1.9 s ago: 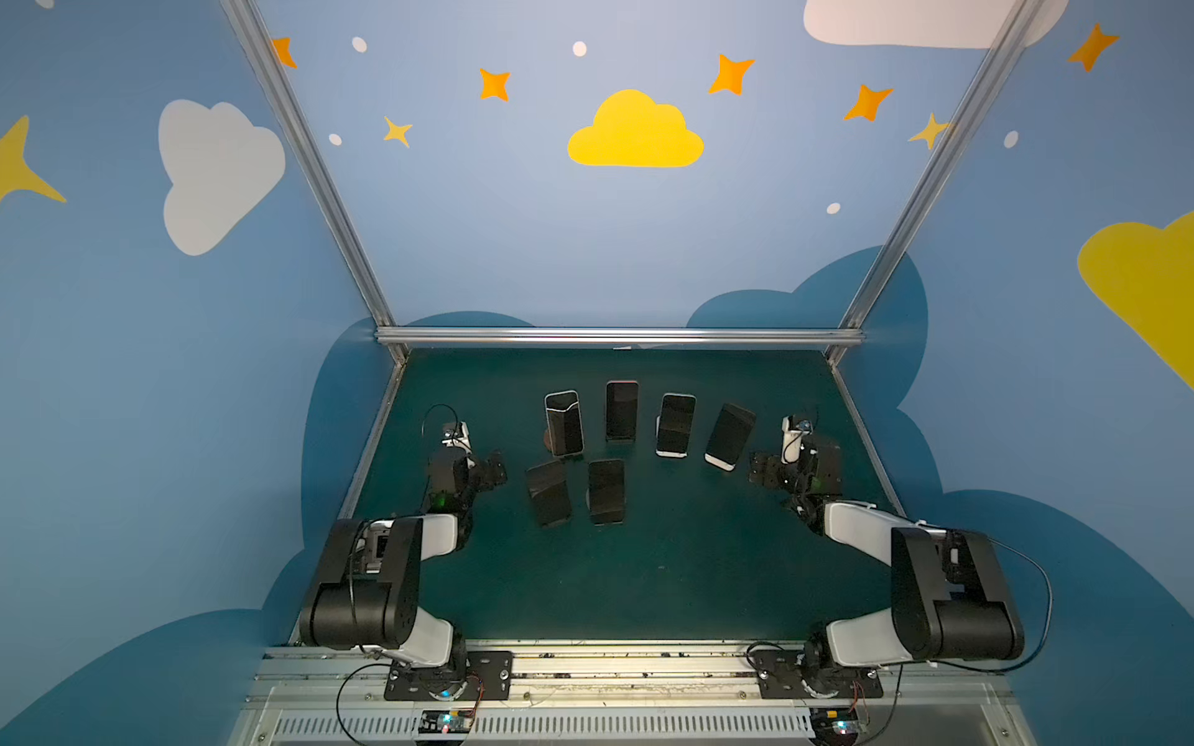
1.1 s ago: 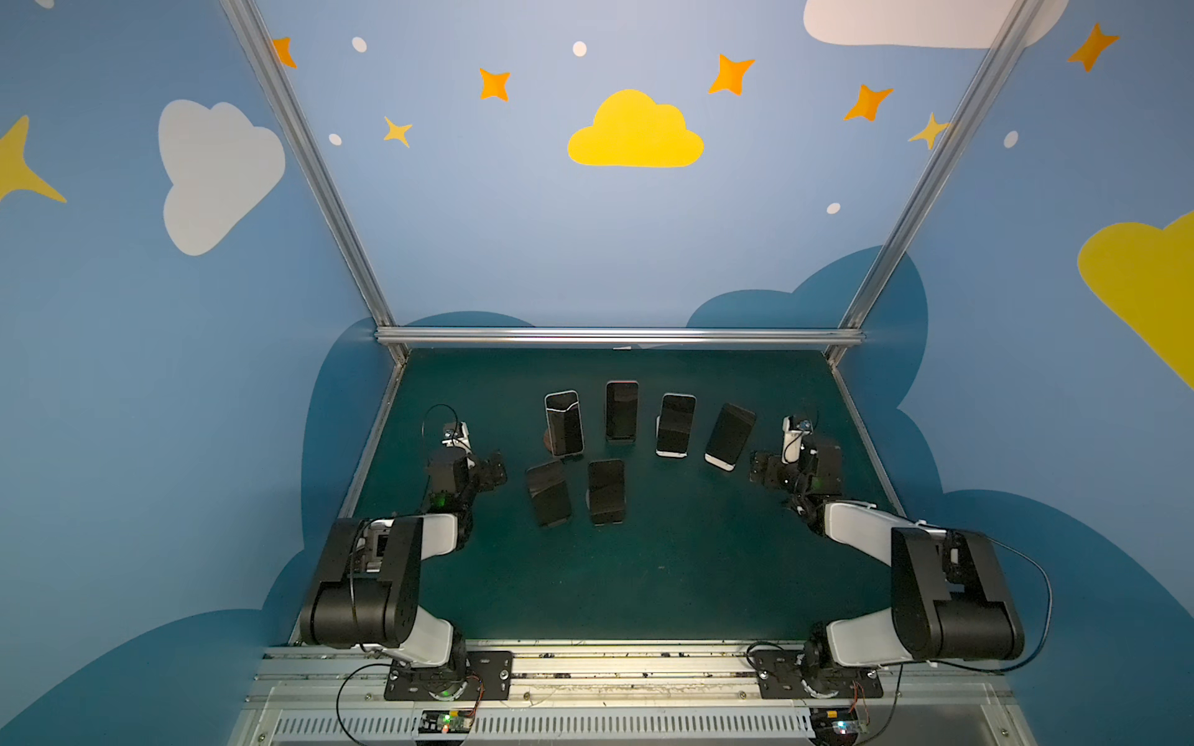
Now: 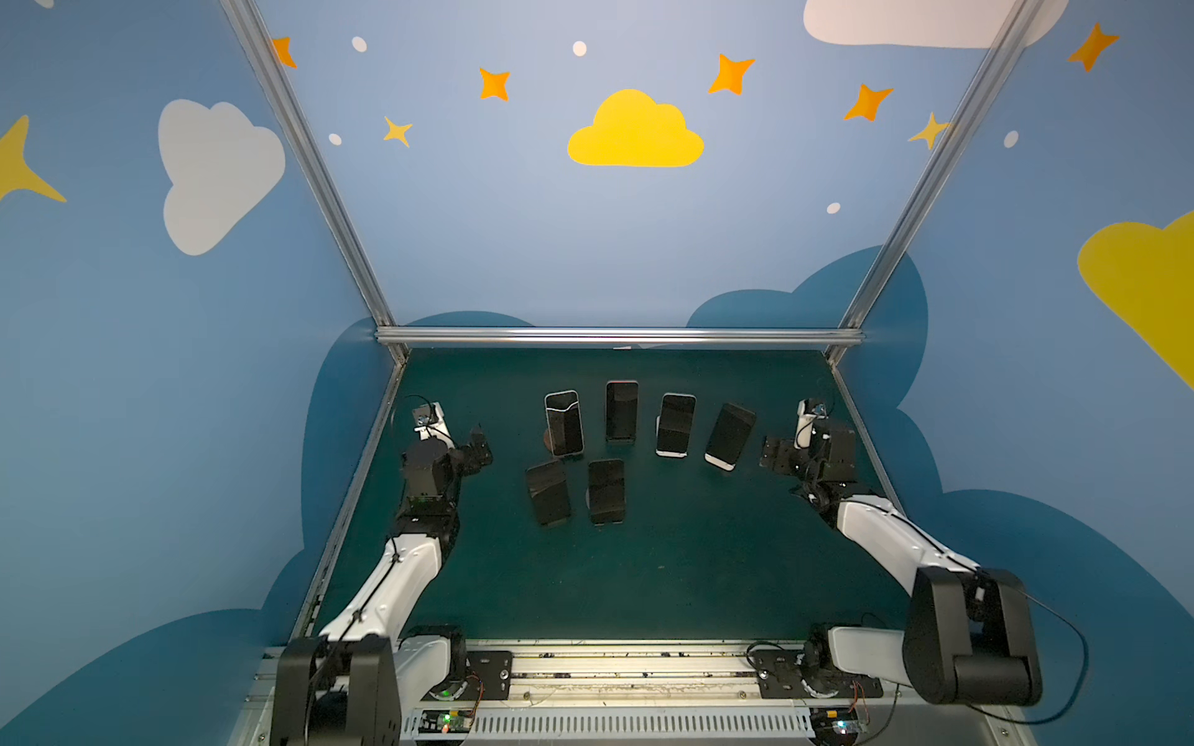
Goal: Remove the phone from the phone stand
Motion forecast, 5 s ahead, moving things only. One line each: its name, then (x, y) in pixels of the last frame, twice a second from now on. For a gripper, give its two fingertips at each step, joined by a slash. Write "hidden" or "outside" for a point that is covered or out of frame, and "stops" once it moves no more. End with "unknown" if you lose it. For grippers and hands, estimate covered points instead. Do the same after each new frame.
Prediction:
left gripper: (480, 429)/(491, 457) (394, 431)/(425, 461) (429, 414)/(455, 442) (442, 436)/(466, 461) (446, 440)/(472, 464) (449, 440)/(474, 464) (453, 442)/(475, 466) stops
right gripper: (759, 464)/(767, 436) (797, 453)/(819, 423) (785, 466)/(800, 436) (675, 517)/(675, 481) (591, 494)/(591, 455) (582, 497)/(582, 460) (576, 516)/(579, 480) (576, 520)/(581, 485) (578, 520)/(583, 485) (578, 518)/(595, 485) (578, 515)/(608, 487)

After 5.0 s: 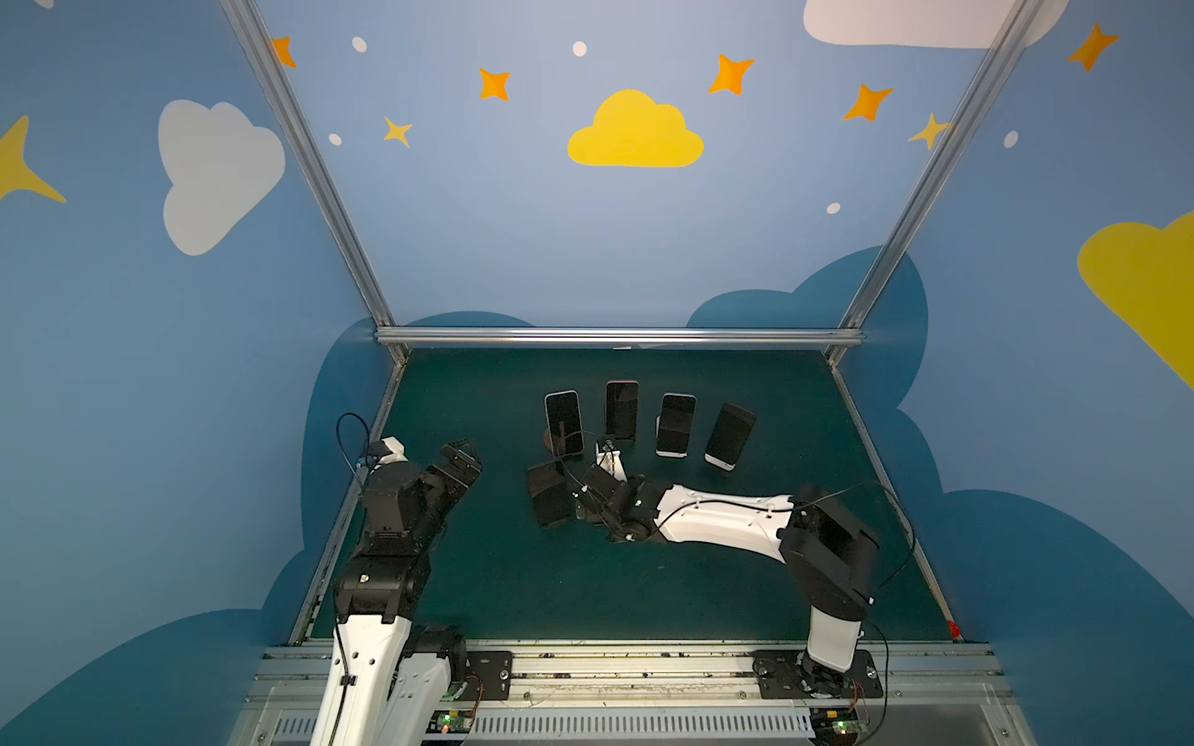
black phone: hidden hidden hidden hidden hidden hidden (612, 504) (642, 513) (675, 524) (704, 535) (719, 540)
right gripper: (578, 515)/(608, 487) (580, 509)/(621, 490) (581, 506)/(625, 493) (583, 503)/(626, 495) (587, 500)/(625, 496) (588, 500)/(625, 496) (592, 509)/(629, 505) (623, 518)/(660, 515) (655, 528)/(694, 524) (683, 537)/(722, 533) (700, 539)/(738, 537)

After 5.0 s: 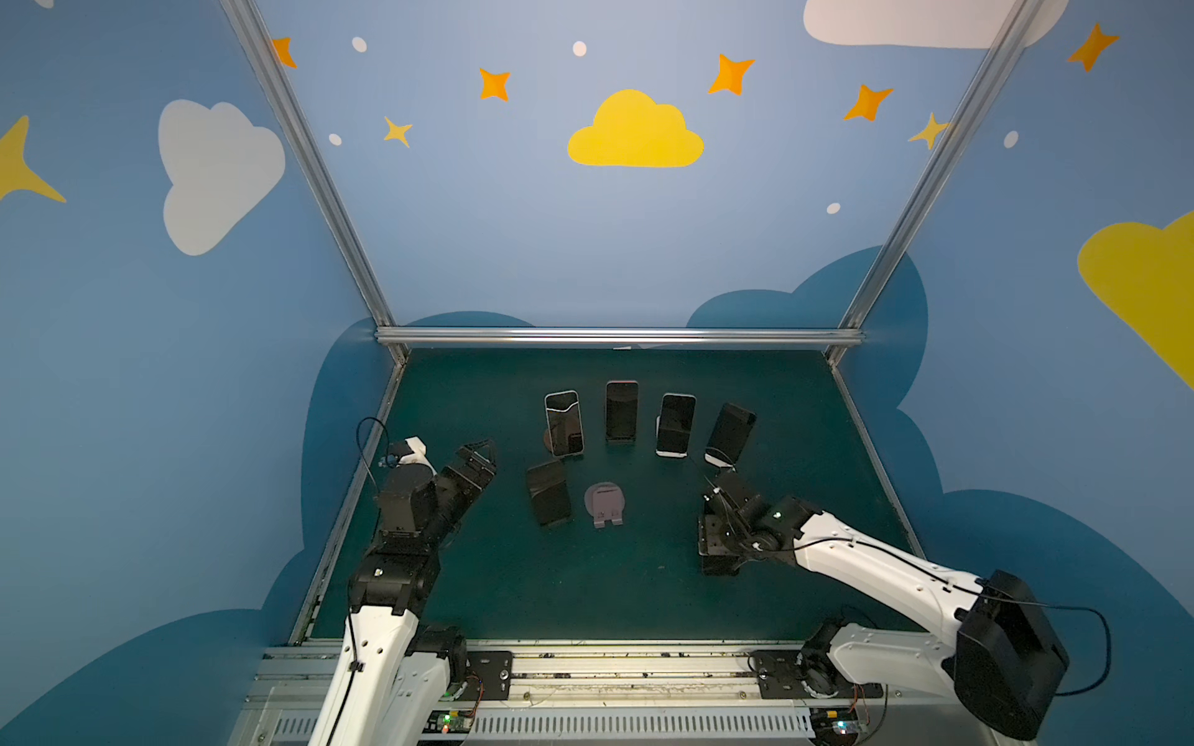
black phone: (720, 541) (739, 543) (770, 533) (780, 529) (763, 531) stops
right gripper: (701, 539)/(739, 537) (720, 535)/(757, 543) (753, 523)/(789, 537) (763, 518)/(798, 533) (747, 522)/(782, 533) (744, 522)/(780, 532) (743, 522)/(780, 532) (737, 517)/(787, 532) (742, 498)/(794, 518) (725, 502)/(771, 513) (674, 533)/(716, 530)

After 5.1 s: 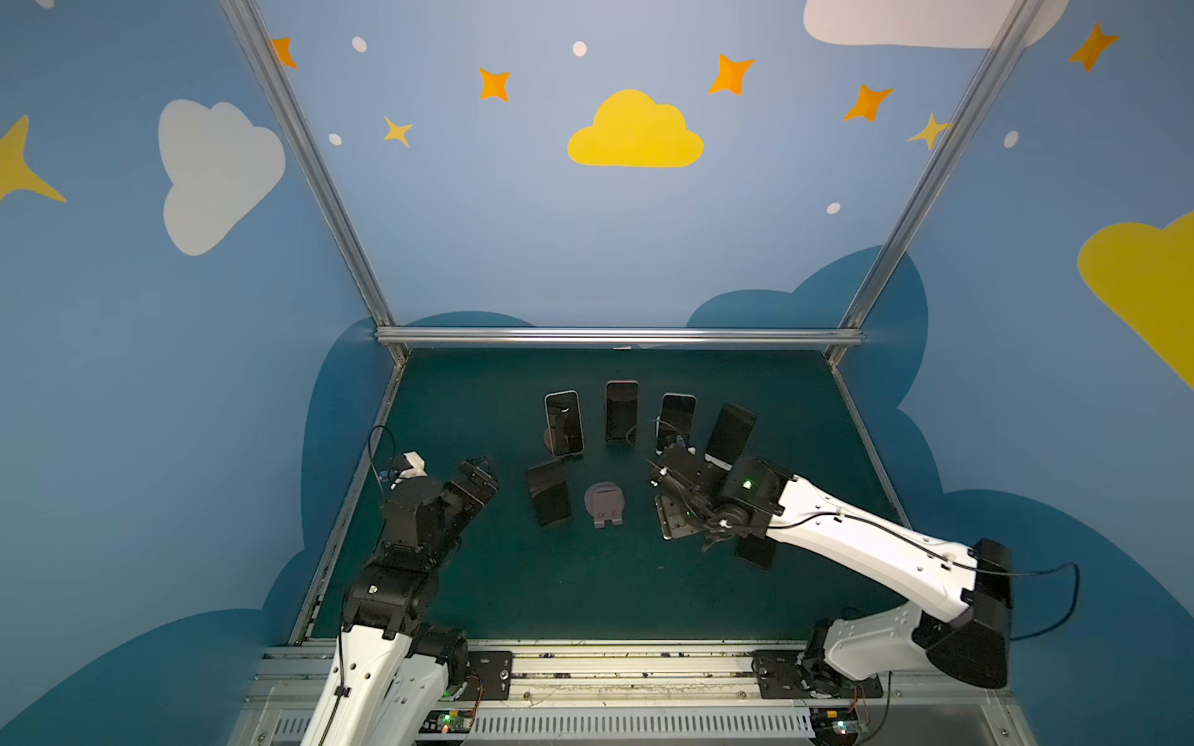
purple-grey phone stand: (604, 504) (604, 504) (604, 504) (604, 504) (604, 504) (607, 505) (634, 508) (705, 511) (773, 507) (788, 457) (788, 413)
right gripper: (664, 539)/(705, 533) (640, 524)/(674, 513) (597, 526)/(631, 518) (584, 524)/(623, 518) (590, 520)/(620, 514) (598, 519)/(618, 512) (622, 520)/(643, 513) (693, 521)/(713, 513) (761, 511)/(779, 505) (778, 458)/(795, 463) (779, 409)/(796, 419)

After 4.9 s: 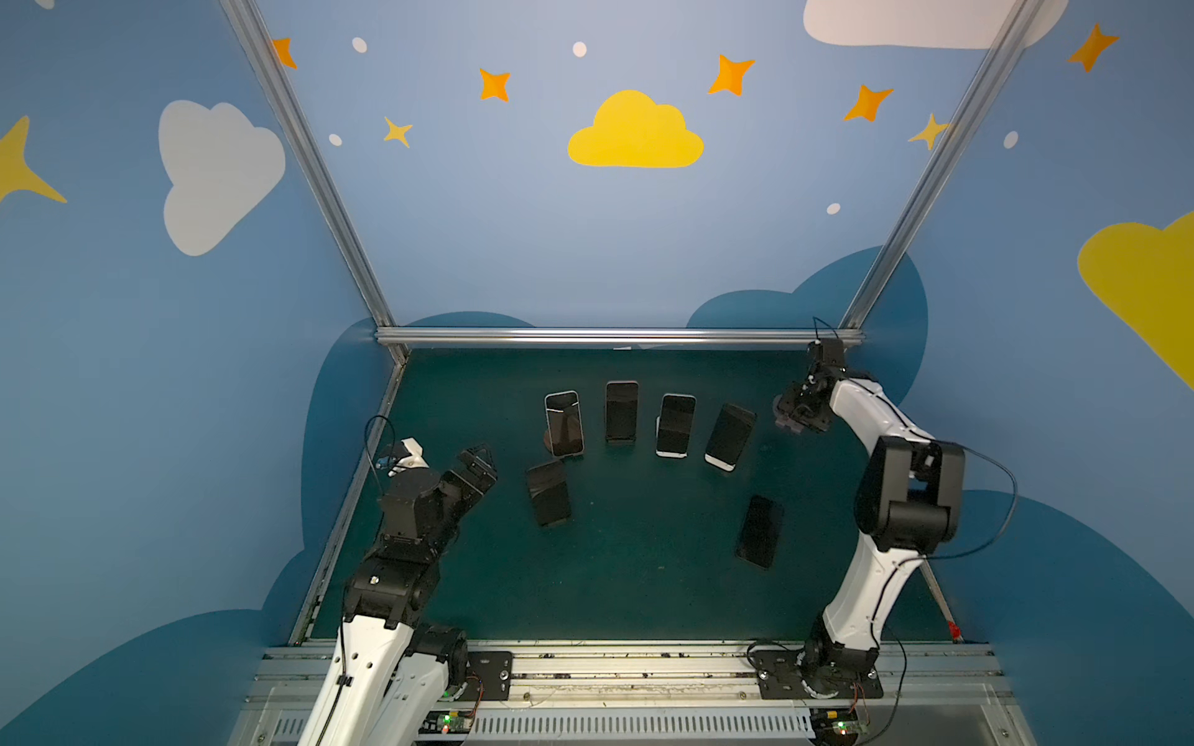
right gripper: (782, 408)/(798, 418) (769, 412)/(787, 421) (761, 410)/(787, 423) (776, 386)/(802, 407) (756, 441)/(773, 418) (713, 486)/(717, 448) (705, 472)/(714, 436) (707, 449)/(731, 431) (702, 435)/(742, 442) stops

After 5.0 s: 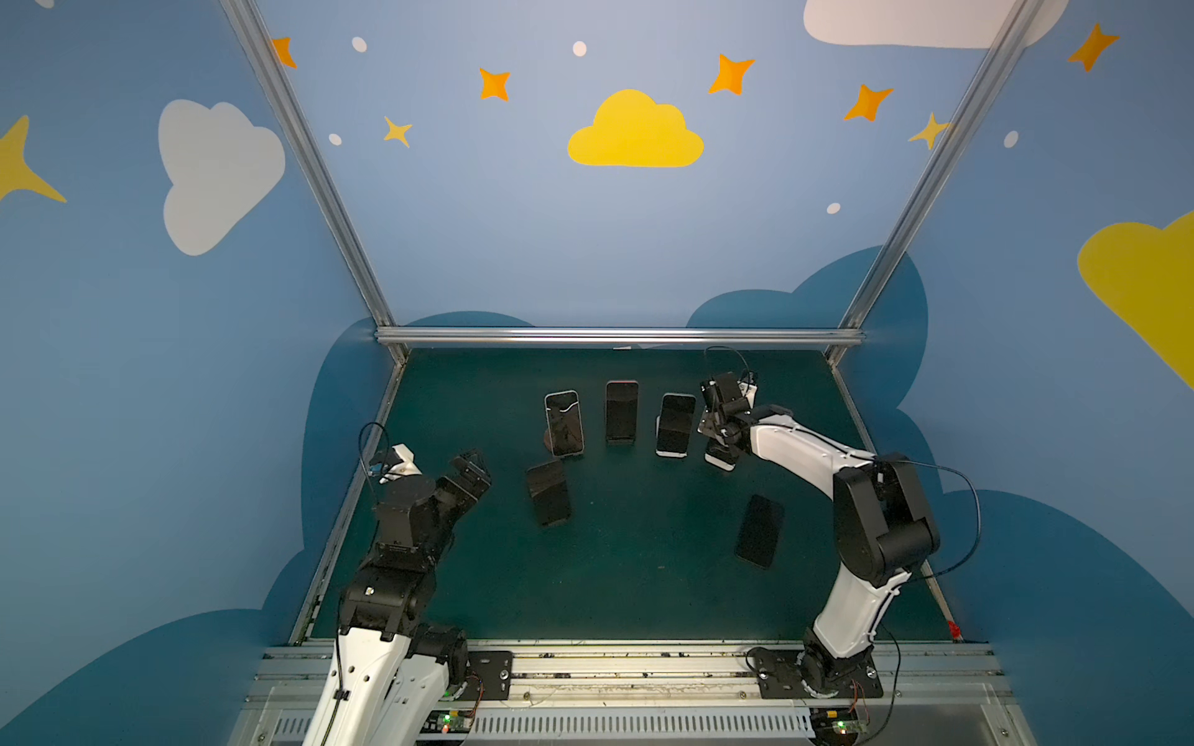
black phone: (731, 435) (731, 435) (731, 435) (731, 435) (731, 435) (731, 434) (731, 433) (735, 433) (740, 446) (732, 498) (720, 521)
right gripper: (701, 429)/(748, 442) (703, 429)/(748, 442) (704, 429)/(748, 442) (706, 429)/(748, 441) (708, 429)/(748, 440) (711, 429)/(749, 440) (713, 429)/(750, 440) (716, 429)/(754, 440) (722, 441)/(759, 452) (712, 490)/(751, 501) (701, 512)/(739, 520)

